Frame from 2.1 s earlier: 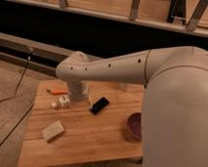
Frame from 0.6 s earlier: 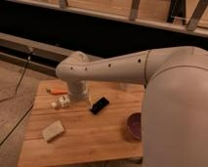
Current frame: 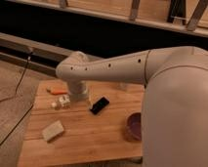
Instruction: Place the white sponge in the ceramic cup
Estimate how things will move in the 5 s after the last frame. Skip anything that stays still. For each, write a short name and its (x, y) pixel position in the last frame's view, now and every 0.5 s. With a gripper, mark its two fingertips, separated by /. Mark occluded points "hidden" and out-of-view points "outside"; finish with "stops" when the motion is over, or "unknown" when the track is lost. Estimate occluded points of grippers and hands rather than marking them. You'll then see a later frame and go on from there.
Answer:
robot's right gripper: (72, 110)/(93, 108) (72, 110)/(93, 108) (72, 110)/(93, 108) (71, 111)/(92, 109) (68, 113)/(88, 112) (58, 125)/(79, 121) (48, 141)/(69, 131) (41, 151)/(60, 135) (48, 145)/(61, 127) (50, 140)/(60, 122) (50, 140)/(55, 122)

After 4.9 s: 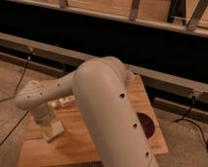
white sponge: (53, 131) (53, 131) (53, 131) (53, 131) (53, 131) (55, 127) (57, 121) (60, 112) (66, 100) (75, 91) (83, 82)
robot's right gripper: (50, 140)/(56, 122) (49, 139)/(52, 121) (50, 141)/(52, 123) (51, 142)/(53, 124) (52, 139)/(54, 127) (53, 130)/(54, 128) (54, 123)/(55, 122) (58, 115)/(58, 114) (62, 102)/(63, 101) (72, 92)/(73, 91) (80, 82)/(81, 81)

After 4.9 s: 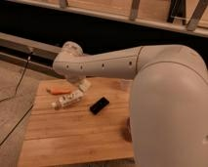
white sponge: (82, 84) (90, 74) (96, 66) (101, 64) (105, 65) (110, 65) (116, 65) (122, 67) (126, 70) (127, 72) (126, 72)
robot's right gripper: (79, 84)/(80, 83) (87, 74)/(89, 73) (92, 66)/(94, 65) (98, 64)/(99, 64) (103, 64)/(104, 63) (108, 64)/(109, 64) (114, 63)/(116, 63) (120, 65)/(121, 65) (123, 67)/(124, 67) (123, 69)/(124, 69) (123, 70)/(124, 70)

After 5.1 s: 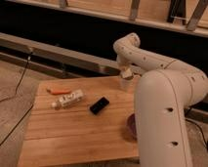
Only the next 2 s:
robot's right gripper: (123, 70)/(124, 70) (120, 71)/(128, 71) (114, 71)/(133, 69) stops

